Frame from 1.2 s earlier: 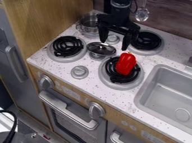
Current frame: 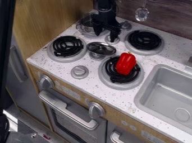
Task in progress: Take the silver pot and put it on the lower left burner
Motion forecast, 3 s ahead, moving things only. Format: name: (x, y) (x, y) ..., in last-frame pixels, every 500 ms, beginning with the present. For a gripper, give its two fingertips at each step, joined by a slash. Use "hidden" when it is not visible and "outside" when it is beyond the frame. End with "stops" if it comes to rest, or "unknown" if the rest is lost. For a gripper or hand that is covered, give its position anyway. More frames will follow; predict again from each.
silver pot: (92, 24) (92, 24) (92, 24) (90, 26) (83, 24) (75, 25) (69, 38)
black robot gripper: (97, 35)/(112, 42) (88, 28)/(104, 33) (90, 27)/(103, 35) (94, 32)/(102, 39) (92, 30)/(96, 34) (87, 29)/(91, 32) (81, 43)/(84, 45)

